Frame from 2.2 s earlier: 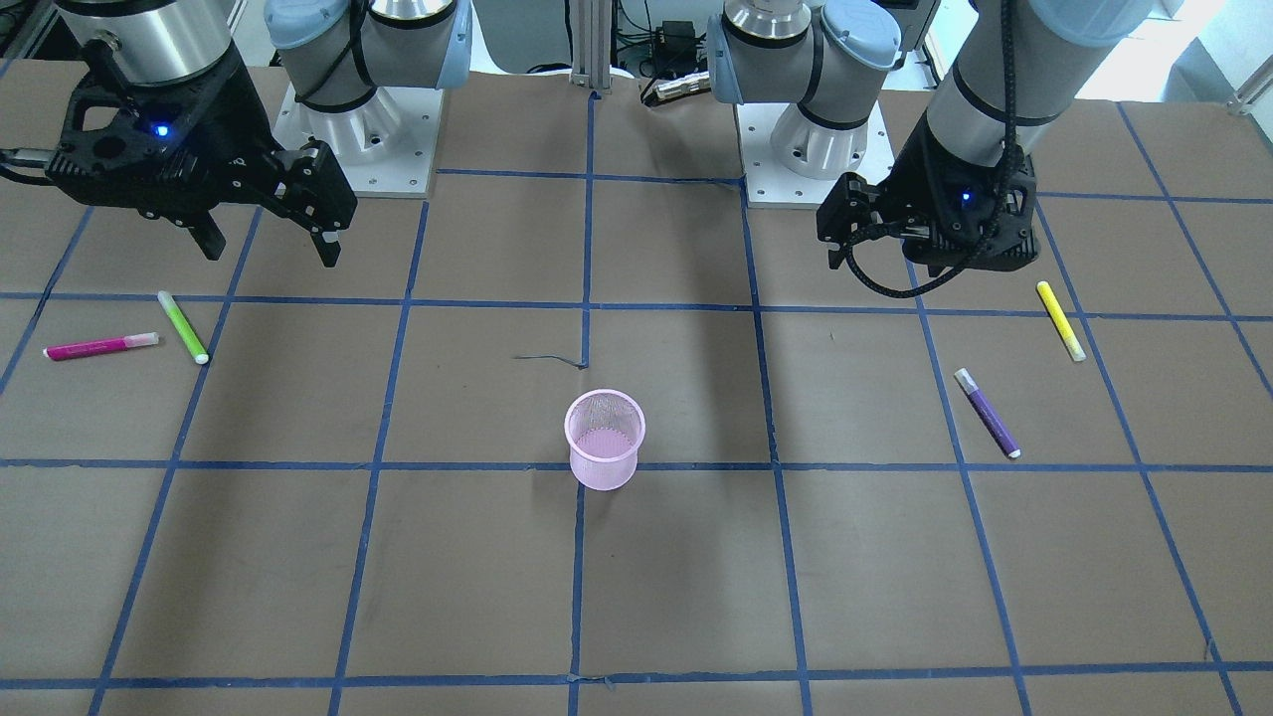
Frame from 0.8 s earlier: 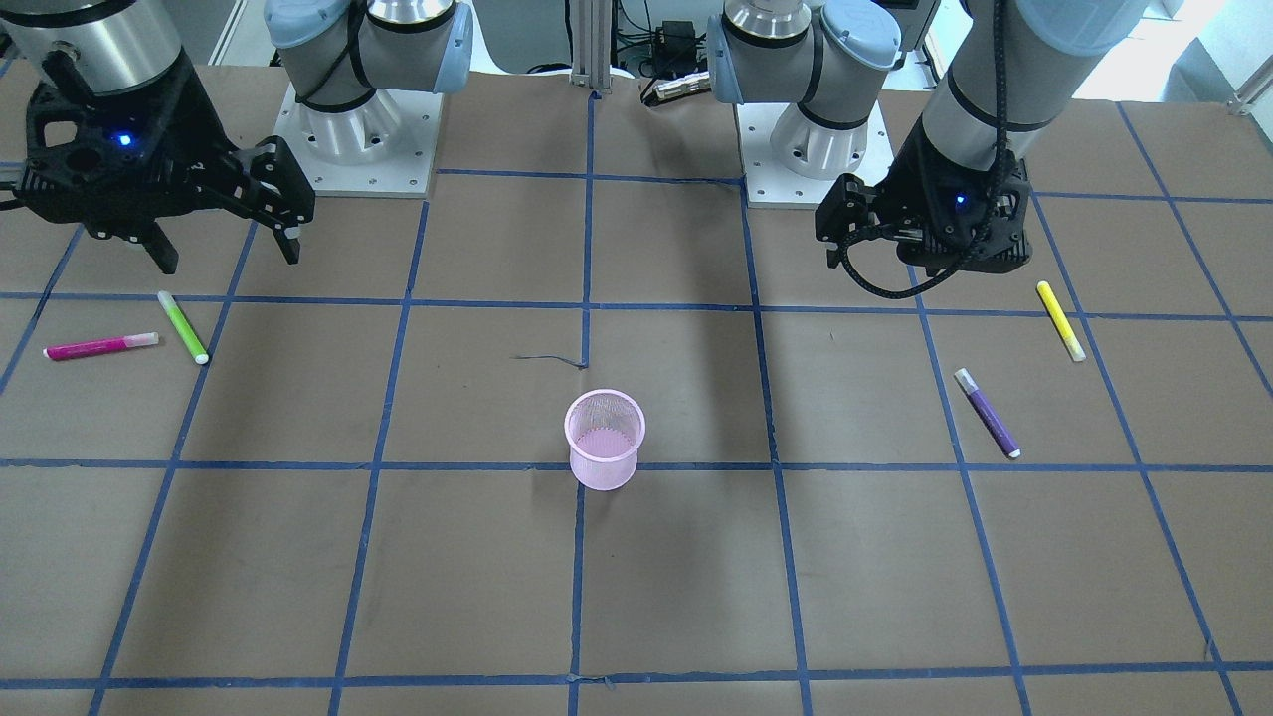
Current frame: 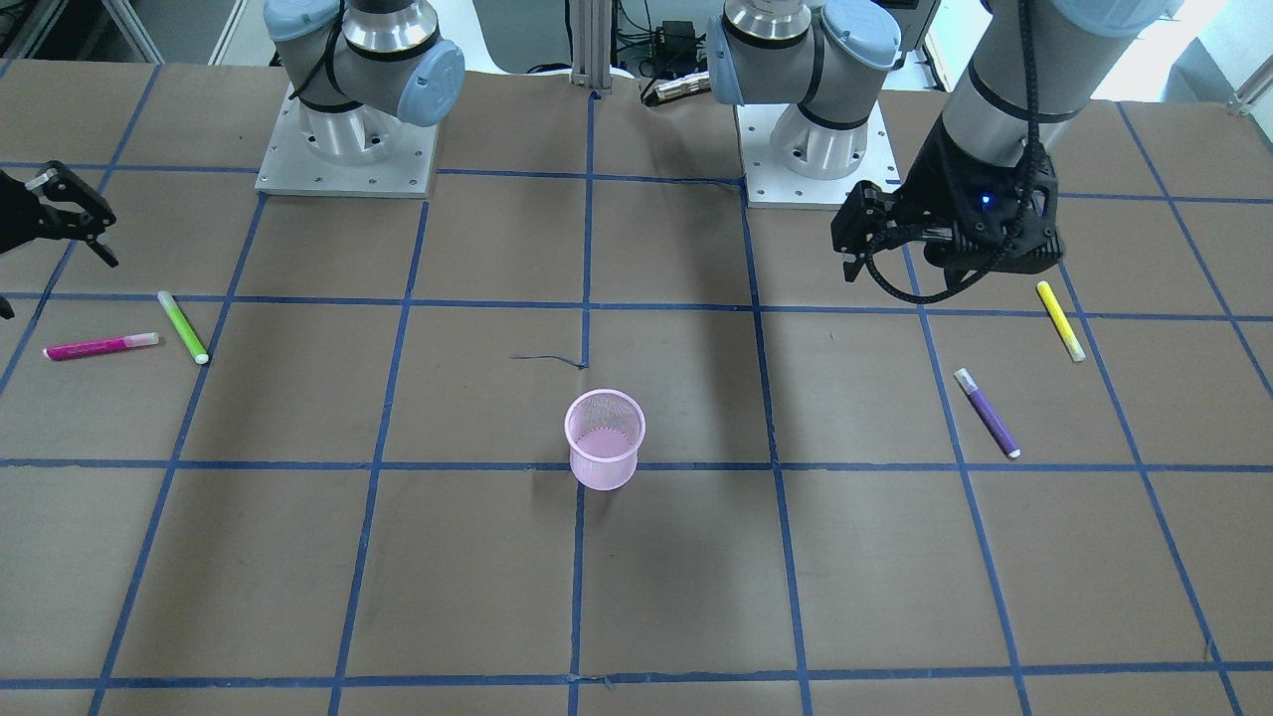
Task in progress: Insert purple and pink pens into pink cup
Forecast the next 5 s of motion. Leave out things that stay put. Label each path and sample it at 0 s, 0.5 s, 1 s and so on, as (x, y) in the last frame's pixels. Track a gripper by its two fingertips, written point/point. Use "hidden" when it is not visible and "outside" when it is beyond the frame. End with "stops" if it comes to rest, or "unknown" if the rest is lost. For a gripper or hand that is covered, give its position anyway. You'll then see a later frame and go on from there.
robot's left gripper: (941, 283)/(850, 277) (1010, 312)/(923, 315) (1038, 323)/(961, 333) (1066, 337)/(995, 351) (1077, 362)/(1010, 379) (1090, 382)/(1030, 402) (1076, 388)/(1018, 407) (1082, 406)/(1028, 428) (1072, 429)/(1024, 456) (1054, 437)/(1010, 466) (1038, 435)/(996, 466)
robot's right gripper: (110, 261)/(13, 308) (87, 283)/(14, 338) (109, 310)/(65, 366) (84, 312)/(65, 366) (76, 326)/(67, 377) (80, 318)/(69, 368) (87, 322)/(76, 369) (91, 333)/(84, 362) (86, 340)/(84, 351) (53, 336)/(48, 348) (124, 320)/(118, 333)

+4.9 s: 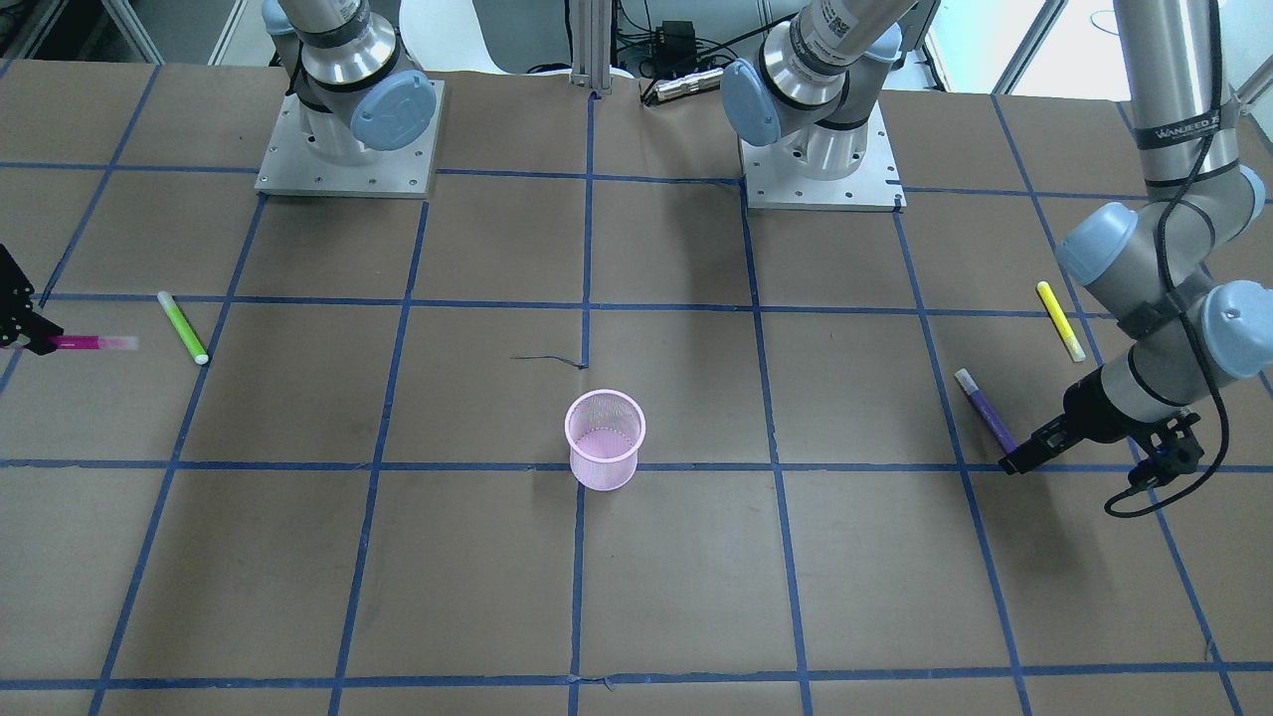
pink pen: (84, 342) (271, 324) (376, 344) (472, 369) (555, 391) (565, 396) (573, 401) (577, 408) (588, 426) (597, 440) (597, 440)
purple pen: (987, 412) (987, 412) (989, 417) (991, 423) (992, 430) (991, 443) (988, 453) (978, 454) (972, 461) (946, 466) (856, 470)
robot's left gripper: (1041, 435)/(998, 466) (1023, 433)/(982, 462) (1011, 444)/(988, 460) (1009, 453)/(999, 460) (1035, 472)/(1025, 477) (1036, 492)/(1025, 497) (1030, 497)/(1018, 502) (1019, 500)/(1007, 504) (1013, 501)/(1001, 505) (990, 515)/(977, 519) (899, 529)/(884, 533)
robot's right gripper: (107, 324)/(101, 337) (242, 309)/(236, 323) (395, 317)/(389, 330) (504, 357)/(499, 369) (543, 380)/(540, 390) (555, 385)/(553, 396) (563, 391)/(561, 403) (565, 397)/(564, 408) (568, 378)/(563, 421) (554, 349)/(538, 409) (452, 298)/(398, 360)

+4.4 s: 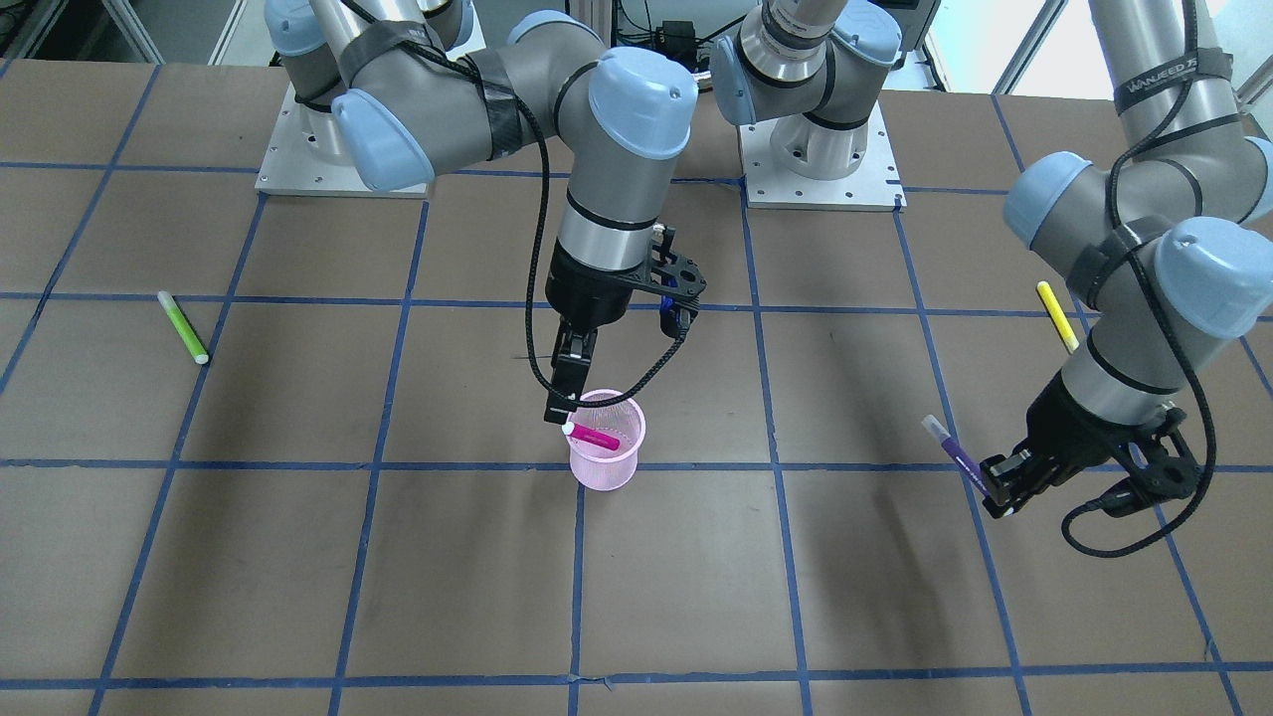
purple pen: (967, 465) (876, 469) (786, 473) (687, 457) (627, 436) (629, 434) (629, 434) (629, 434) (621, 448) stops
robot's left gripper: (1001, 508)/(989, 512) (922, 531)/(908, 534) (780, 517)/(765, 520) (666, 482)/(650, 485) (644, 470)/(629, 473) (645, 464)/(630, 468) (643, 462)/(627, 466) (648, 463)/(633, 467) (644, 463)/(628, 467) (666, 446)/(595, 460) (702, 444)/(619, 461)
robot's right gripper: (564, 359)/(552, 418) (479, 312)/(434, 373) (397, 245)/(317, 299) (393, 206)/(288, 232) (390, 206)/(279, 205) (386, 213)/(281, 199) stops

